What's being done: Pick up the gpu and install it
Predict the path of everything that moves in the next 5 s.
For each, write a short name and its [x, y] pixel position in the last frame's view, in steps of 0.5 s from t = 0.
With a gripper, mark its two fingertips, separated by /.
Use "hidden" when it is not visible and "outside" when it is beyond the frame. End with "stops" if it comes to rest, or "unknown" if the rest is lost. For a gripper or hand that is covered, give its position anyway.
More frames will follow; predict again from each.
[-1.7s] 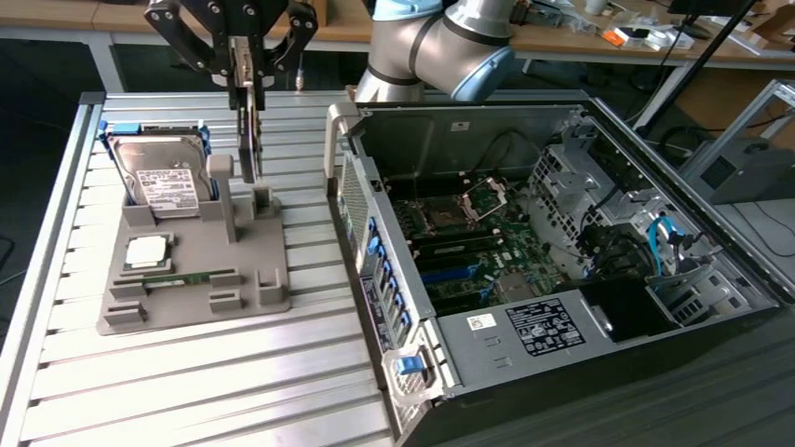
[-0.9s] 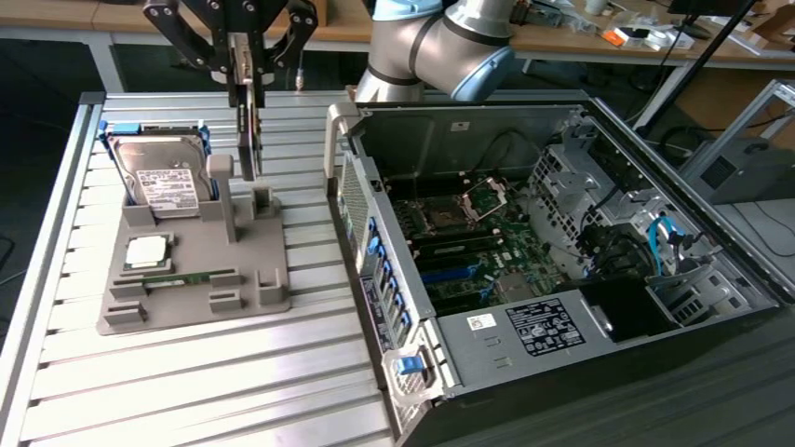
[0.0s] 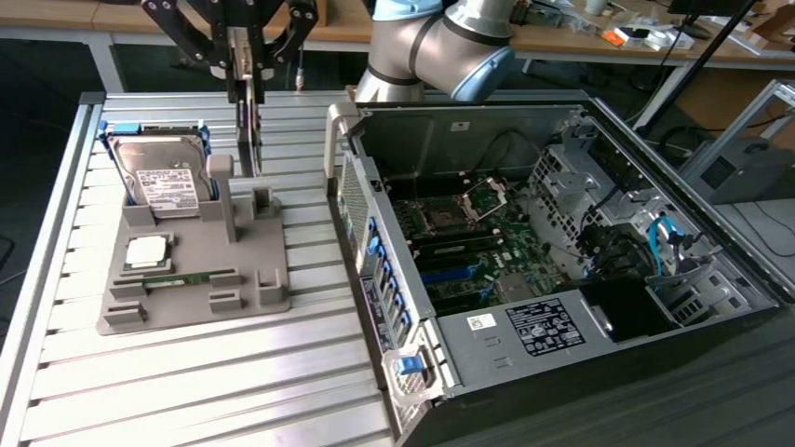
graphics card: [246, 108] [248, 108] [249, 108] [251, 108] [253, 108] [255, 108] [257, 108] [260, 108] [262, 108] stops
gripper: [256, 95]/[238, 95] [256, 95]/[238, 94] [257, 94]/[238, 94] [259, 95]/[240, 94] [263, 95]/[244, 94] [265, 95]/[246, 95] [267, 95]/[248, 94] [269, 95]/[251, 95] [271, 95]/[253, 95] stops

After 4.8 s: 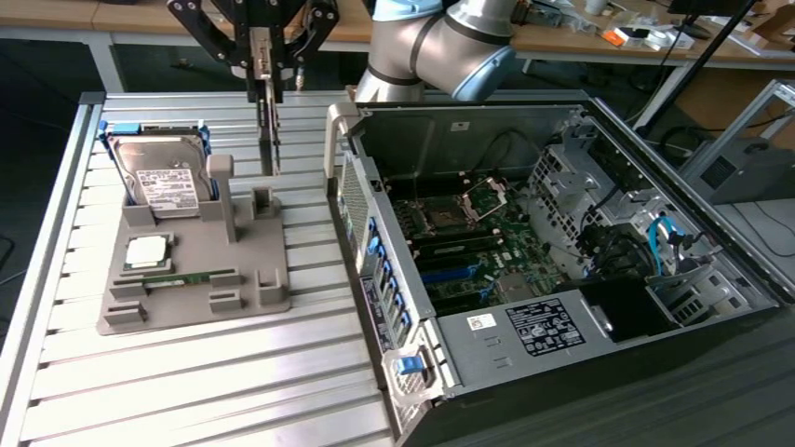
graphics card: [267, 108] [270, 108] [274, 108] [278, 108] [283, 108] [288, 108] [292, 108] [296, 108] [300, 108] stops
gripper: [275, 95]/[257, 95] [278, 95]/[260, 95] [281, 95]/[263, 95] [284, 95]/[265, 95] [290, 95]/[272, 95] [295, 95]/[277, 95] [298, 95]/[280, 95] [303, 95]/[285, 95] [306, 95]/[288, 95] stops

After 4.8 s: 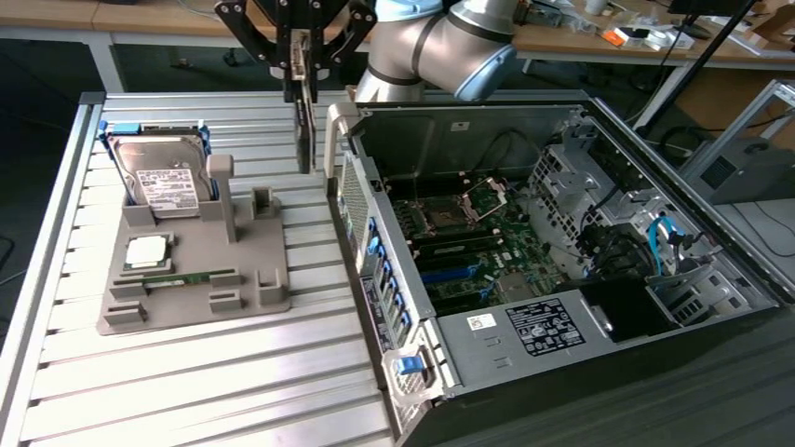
graphics card: [303, 108] [305, 108] [307, 108] [310, 108] [314, 108] [317, 108] [319, 108] [322, 108] [325, 108] stops
gripper: [309, 95]/[291, 95] [311, 95]/[293, 95] [313, 95]/[295, 95] [316, 95]/[298, 95] [319, 95]/[301, 95] [322, 95]/[304, 95] [324, 95]/[307, 95] [326, 95]/[309, 95] [328, 95]/[311, 95] stops

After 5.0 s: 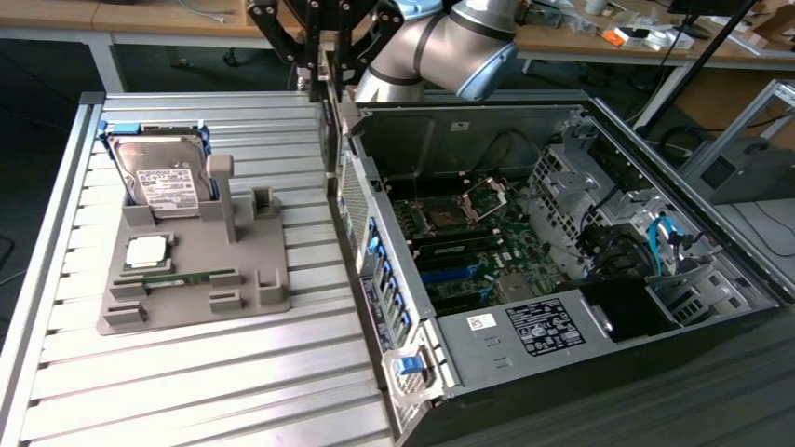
graphics card: [330, 108] [333, 108] [335, 108] [338, 108] [341, 108] [343, 108] [347, 108] [349, 108] [351, 108] [353, 108] [358, 108]
gripper: [333, 95]/[316, 95] [335, 95]/[318, 95] [337, 95]/[320, 95] [339, 95]/[322, 95] [342, 96]/[325, 95] [345, 96]/[328, 95] [348, 96]/[331, 95] [351, 96]/[334, 95] [353, 96]/[336, 95] [356, 96]/[339, 95] [360, 96]/[344, 95]

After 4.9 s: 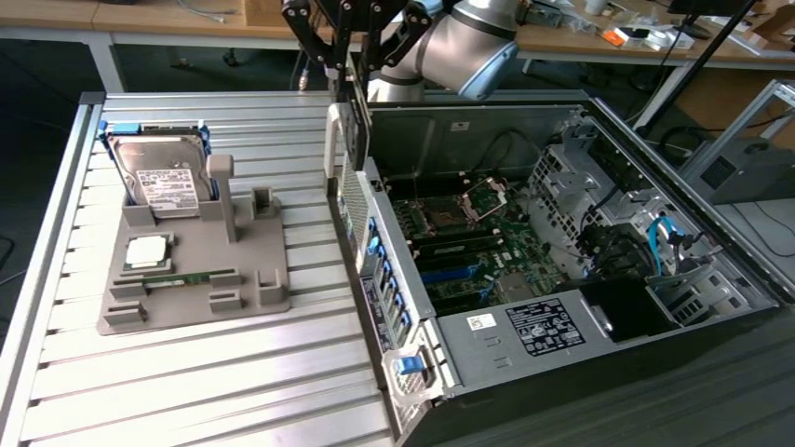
graphics card: [356, 108] [361, 108] [365, 108] [372, 108] [380, 108] [384, 108] [388, 108] [391, 108] [394, 108] [397, 108] [401, 108]
gripper: [359, 96]/[343, 95] [363, 96]/[346, 95] [367, 96]/[351, 95] [371, 96]/[355, 95] [380, 95]/[364, 95] [385, 95]/[369, 95] [388, 95]/[372, 95] [391, 95]/[375, 95] [394, 95]/[379, 95] stops

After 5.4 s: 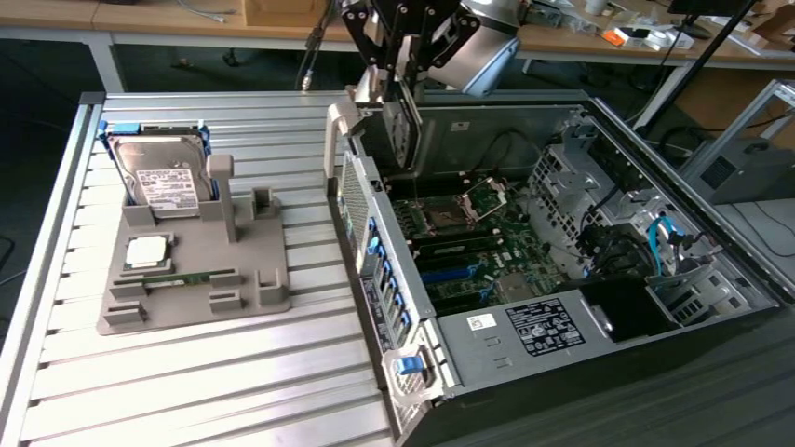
graphics card: [404, 108] [406, 108] [409, 108] [413, 108] [417, 108] [419, 108] [422, 108] [424, 108] [429, 108] stops
gripper: [403, 95]/[387, 95] [406, 95]/[390, 95] [408, 95]/[393, 95] [413, 95]/[397, 95] [415, 95]/[400, 95] [418, 95]/[403, 95] [420, 95]/[405, 95] [423, 95]/[408, 95] [426, 95]/[412, 95] stops

